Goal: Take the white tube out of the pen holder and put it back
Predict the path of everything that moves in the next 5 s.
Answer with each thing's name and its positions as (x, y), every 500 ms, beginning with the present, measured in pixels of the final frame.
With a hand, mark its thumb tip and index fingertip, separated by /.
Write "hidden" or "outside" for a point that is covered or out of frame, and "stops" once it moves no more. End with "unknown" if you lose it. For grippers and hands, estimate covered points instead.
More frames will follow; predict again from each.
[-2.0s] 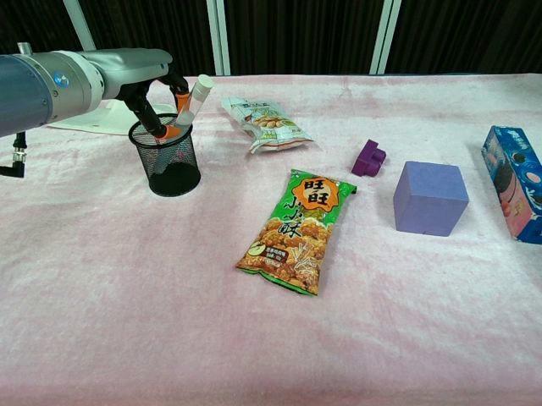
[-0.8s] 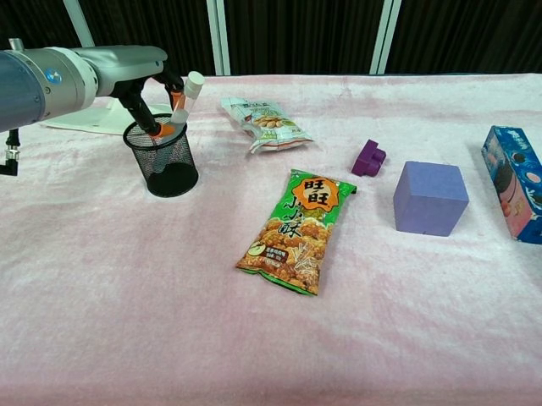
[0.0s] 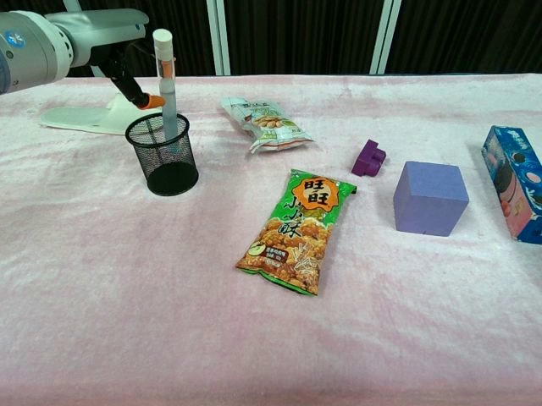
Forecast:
clear tube with white cap: (168, 93) (196, 58) (218, 38) (242, 47) (261, 7) (227, 33) (228, 40) (257, 10) (232, 56) (241, 43) (239, 19)
robot hand with orange fingertips: (163, 101)/(168, 75) (191, 65)/(195, 38) (215, 45)/(215, 15) (239, 52)/(236, 22) outside (219, 18)/(214, 5) (219, 55)/(215, 25) outside (222, 68)/(219, 48) (228, 67)/(225, 47) outside

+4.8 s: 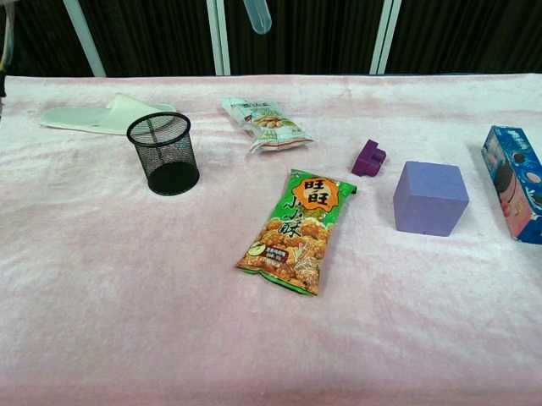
clear tube with white cap: (255, 8) (216, 36) (224, 36) (243, 12) (227, 26) (219, 47) (241, 21) (230, 13) (206, 31) (161, 21) (137, 34)
robot hand with orange fingertips: outside (202, 15)/(202, 0) (221, 31)/(218, 7) outside outside (213, 58)/(215, 32) outside outside (196, 45)/(199, 17) (158, 16)/(158, 0) (133, 31)/(130, 8)

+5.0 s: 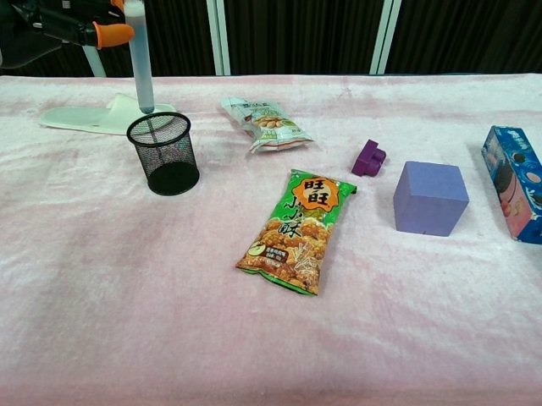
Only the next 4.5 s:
clear tube with white cap: (137, 34) (145, 67) (164, 89) (170, 105) (161, 112) (157, 116) (174, 127) (182, 131) (178, 129) (174, 127)
robot hand with orange fingertips: (133, 31)/(130, 8) (141, 68)/(138, 47) (160, 97)/(159, 77) (167, 116)/(166, 97) (158, 122)/(156, 103) (154, 125)/(153, 106) (154, 123)/(159, 106) outside outside outside

